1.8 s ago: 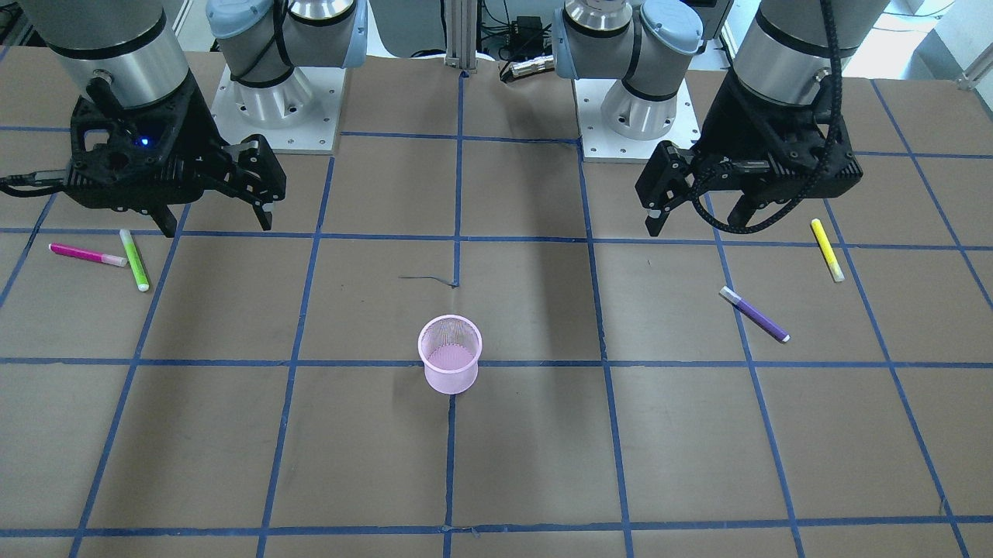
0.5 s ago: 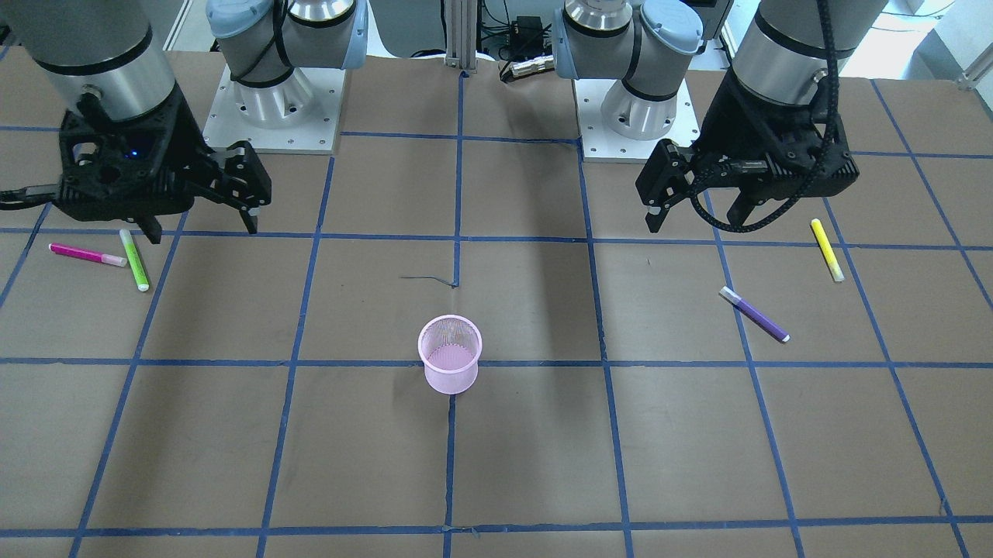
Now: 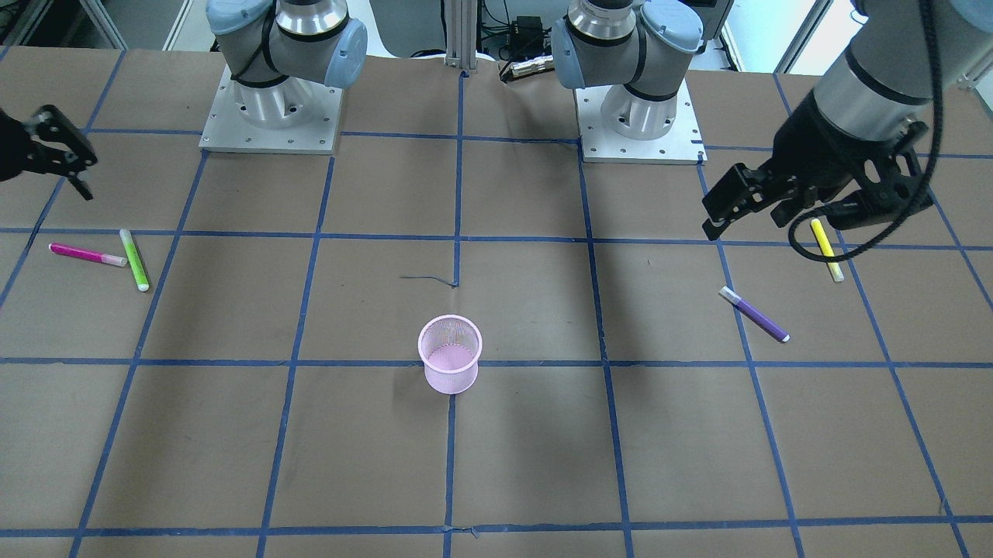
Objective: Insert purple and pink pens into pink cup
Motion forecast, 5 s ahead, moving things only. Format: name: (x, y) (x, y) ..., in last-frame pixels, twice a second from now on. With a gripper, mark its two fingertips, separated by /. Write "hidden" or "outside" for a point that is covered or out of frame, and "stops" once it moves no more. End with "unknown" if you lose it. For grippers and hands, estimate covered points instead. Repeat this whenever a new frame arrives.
pink pen: (87, 254) (87, 254) (87, 254) (87, 254) (87, 254) (87, 254) (70, 251) (36, 246) (41, 248) (139, 271) (249, 298)
robot's left gripper: (769, 224)/(707, 235) (812, 252)/(782, 276) (805, 281)/(784, 311) (806, 294)/(781, 324) (801, 302)/(776, 332) (793, 314)/(770, 344) (789, 317)/(767, 345) (778, 325)/(767, 338) (778, 330)/(773, 335) (783, 329)/(777, 335) (788, 327)/(782, 332)
robot's right gripper: (85, 195)/outside outside (1, 168)/outside (37, 210)/outside (56, 231)/(26, 268) (65, 238)/(44, 267) (64, 246)/(57, 257) (25, 236)/(18, 245) outside (30, 227)/(16, 237) (243, 269)/(231, 278)

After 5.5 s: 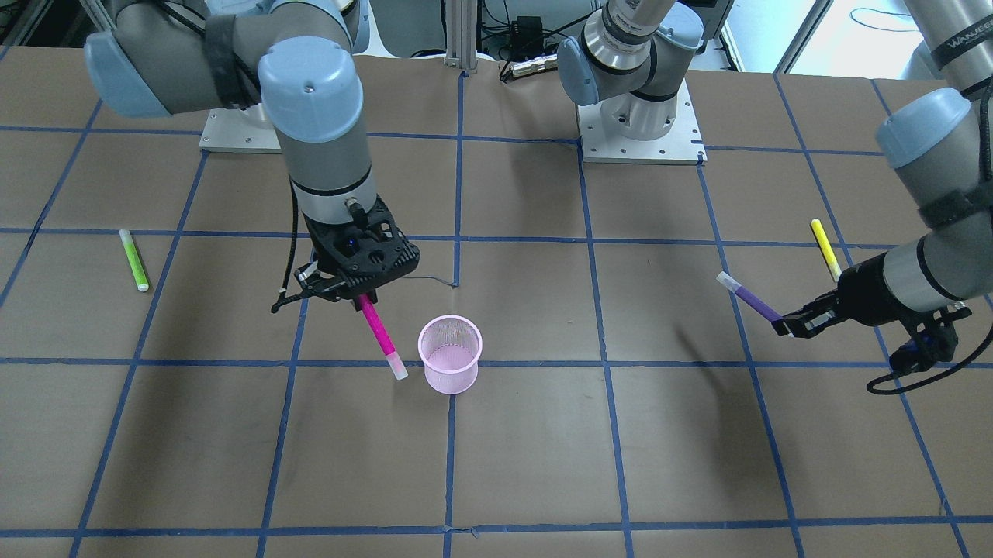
pink pen: (380, 335) (416, 323) (440, 318) (443, 328) (445, 339) (447, 346) stops
purple pen: (752, 301) (751, 300) (742, 300) (720, 301) (699, 302) (662, 306) (592, 318) (522, 330) (473, 338) stops
robot's left gripper: (781, 324)/(773, 329) (779, 323)/(771, 328) (780, 322)/(772, 327) (781, 321)/(773, 326) (744, 322)/(734, 325) (688, 325)/(677, 327) (601, 336)/(588, 339) (516, 343)/(502, 346) (484, 342)/(471, 346) stops
robot's right gripper: (378, 300)/(366, 305) (417, 279)/(406, 284) (423, 279)/(410, 285) (410, 277)/(347, 303) (260, 248)/(168, 263) (230, 212)/(140, 220) stops

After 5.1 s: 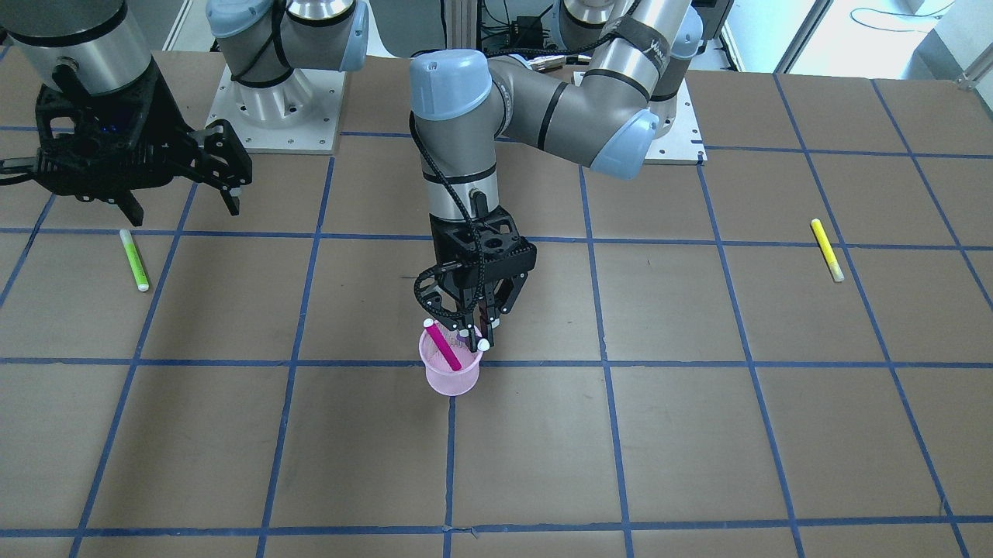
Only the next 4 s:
purple pen: (469, 336) (462, 348) (456, 360) stops
robot's left gripper: (485, 346)/(473, 350) (485, 350)/(472, 355) (511, 342)/(466, 359) (592, 329)/(526, 347) (648, 267)/(580, 277) (661, 247)/(590, 254) (675, 234)/(601, 235) (683, 220)/(606, 212) (690, 207)/(612, 198)

